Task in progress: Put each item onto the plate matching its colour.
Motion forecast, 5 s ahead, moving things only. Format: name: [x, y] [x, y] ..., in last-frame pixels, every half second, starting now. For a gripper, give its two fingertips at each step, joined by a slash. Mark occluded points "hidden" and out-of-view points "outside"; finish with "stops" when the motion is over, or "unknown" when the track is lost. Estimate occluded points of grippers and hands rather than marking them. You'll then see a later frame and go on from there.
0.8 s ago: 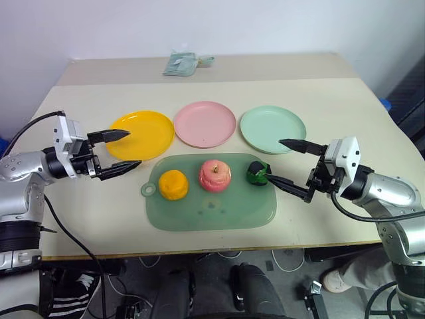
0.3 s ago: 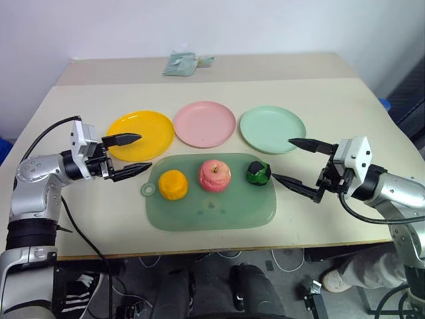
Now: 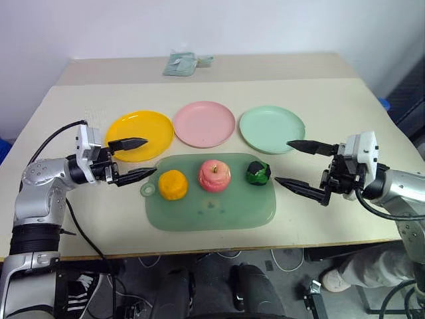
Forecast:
yellow-orange fruit: [173, 185] [173, 185] [174, 186] [140, 126] [132, 117] [148, 122] [156, 124] stops
pink apple: [215, 175] [215, 175] [215, 175] [215, 175] [216, 175] [216, 175] [220, 175] [224, 174] [226, 174] [219, 141] [213, 119]
left gripper: [148, 141]/[157, 169] [164, 157]/[171, 187] [175, 170]/[180, 197] [138, 117]/[151, 129] [131, 112]/[146, 117] [168, 115]/[180, 132] [205, 144]/[211, 171] [221, 153]/[226, 183] [226, 154]/[232, 181] [214, 126]/[227, 143] [207, 107]/[223, 116]
right gripper: [286, 143]/[274, 178] [281, 145]/[269, 179] [279, 145]/[267, 179] [282, 127]/[266, 161] [278, 114]/[258, 144] [282, 113]/[261, 142] [279, 129]/[263, 161] [274, 150]/[263, 184] [274, 154]/[263, 189] [282, 135]/[266, 169] [296, 115]/[273, 143]

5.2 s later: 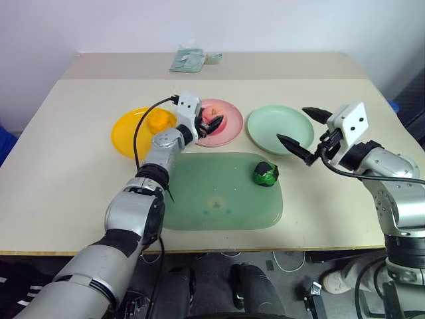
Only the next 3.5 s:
green fruit with black patches: [266, 174] [264, 174] [262, 173] [262, 173] [265, 163] [275, 124] [265, 133] [264, 134]
left gripper: [210, 109]/[224, 116] [201, 124]/[210, 140] [189, 140]/[193, 167] [185, 156]/[187, 187] [182, 147]/[187, 177] [178, 126]/[190, 153] [177, 129]/[190, 155] [161, 126]/[175, 152]
right gripper: [301, 109]/[276, 135] [286, 128]/[265, 153] [268, 148]/[252, 172] [265, 156]/[251, 180] [267, 151]/[257, 165] [279, 110]/[267, 125] [274, 114]/[255, 131] [264, 128]/[250, 159]

